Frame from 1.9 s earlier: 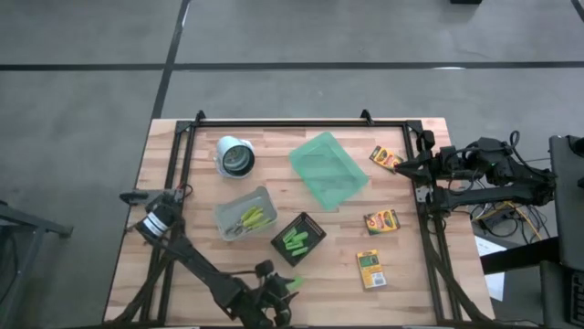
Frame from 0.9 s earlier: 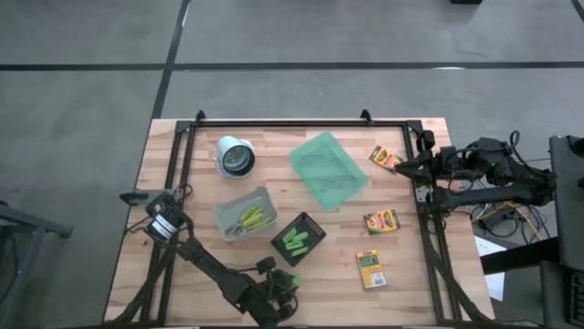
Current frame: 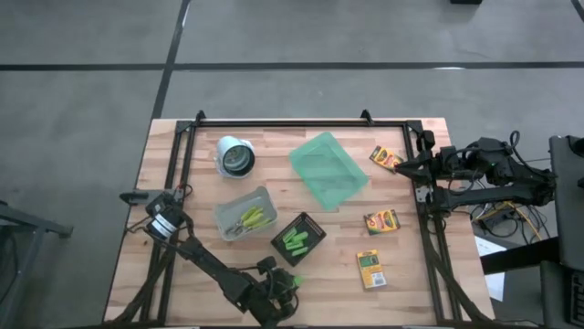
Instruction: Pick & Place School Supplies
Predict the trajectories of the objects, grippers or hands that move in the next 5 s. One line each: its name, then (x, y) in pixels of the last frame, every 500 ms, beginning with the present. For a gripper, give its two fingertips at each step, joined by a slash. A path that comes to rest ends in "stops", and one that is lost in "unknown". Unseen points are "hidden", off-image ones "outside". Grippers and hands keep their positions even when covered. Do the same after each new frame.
green highlighter: (293, 285) (293, 285) (294, 284) (294, 284) (290, 289) (288, 280) (287, 256) (287, 245) stops
robot's left gripper: (292, 277)/(297, 287) (293, 279)/(296, 285) (293, 279)/(296, 285) (293, 280)/(295, 285) (293, 283)/(296, 289) (290, 273)/(293, 279) (293, 251)/(296, 256) (290, 241)/(293, 246) stops

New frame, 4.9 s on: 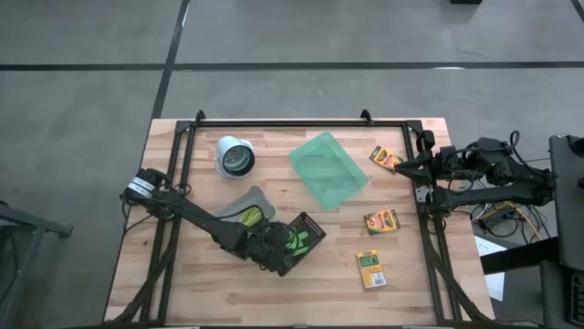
robot's left gripper: (288, 241)/(292, 249) (292, 242)/(296, 249) (301, 244)/(306, 253) (312, 262)/(314, 273) (314, 250)/(314, 263) (310, 234)/(308, 247) (303, 224)/(299, 237) (269, 208)/(266, 220) (239, 191)/(236, 203) (243, 189)/(241, 200) (251, 190)/(250, 201)

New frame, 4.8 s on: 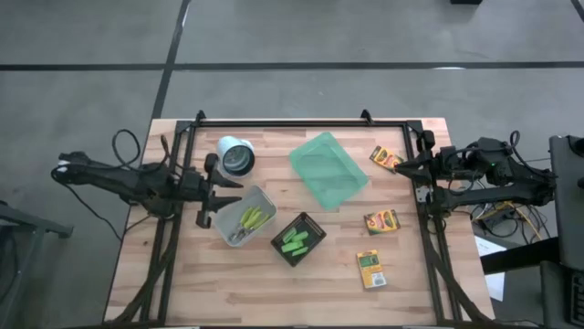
robot's left gripper: (245, 187)/(243, 199) (263, 191)/(262, 202) (280, 194)/(280, 205) (277, 177)/(279, 189) stops
robot's right gripper: (395, 170)/(395, 168) (395, 170)/(395, 168) (395, 170)/(394, 168) (395, 170)/(394, 168) (395, 170)/(394, 168) (396, 168)/(395, 166) (406, 162)/(406, 160) (401, 179)/(401, 178) (386, 200)/(386, 199) (379, 222)/(379, 222) (379, 234)/(380, 234)

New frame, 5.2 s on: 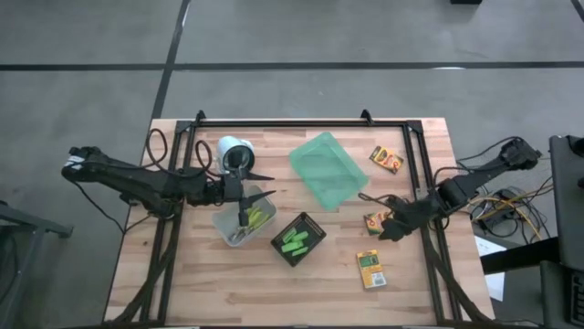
yellow crayon box: (371, 270) (371, 270) (371, 270) (371, 270) (371, 270) (371, 270) (370, 270) (369, 270) (368, 265) (366, 260) (359, 234)
robot's right gripper: (380, 239)/(381, 238) (377, 248)/(382, 244) (377, 255)/(383, 252) (371, 254)/(379, 252) (368, 255)/(376, 253) (369, 255)/(375, 253) (371, 254)/(373, 253) (372, 254)/(372, 254) (371, 254)/(371, 254) (369, 248)/(369, 248) (367, 224)/(367, 224)

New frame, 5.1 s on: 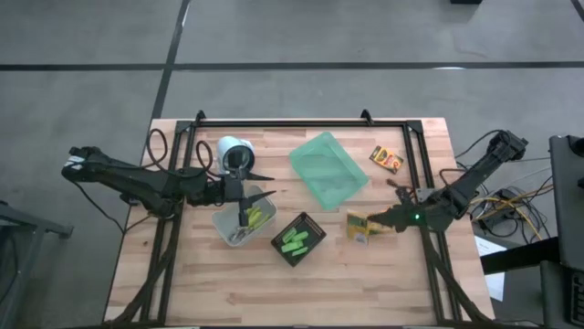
yellow crayon box: (358, 228) (355, 205) (352, 183) (346, 176) (336, 175) (329, 186) stops
robot's right gripper: (367, 218)/(367, 218) (367, 185)/(367, 185) (362, 174)/(362, 174) (353, 169)/(353, 169) (341, 165)/(341, 165) (333, 172)/(333, 172) (333, 170)/(333, 170) (334, 171)/(334, 171) (336, 174)/(337, 174) stops

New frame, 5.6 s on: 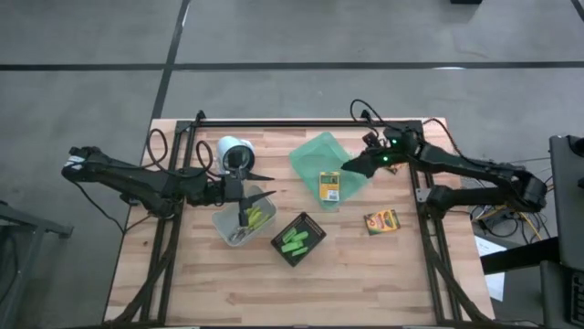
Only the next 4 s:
robot's right gripper: (341, 168)/(342, 165) (360, 178)/(359, 174) (372, 188)/(370, 184) (371, 187)/(371, 183) (373, 192)/(374, 188) (372, 207)/(375, 203) (379, 219)/(382, 216) (385, 212)/(389, 209) (374, 206)/(377, 202)

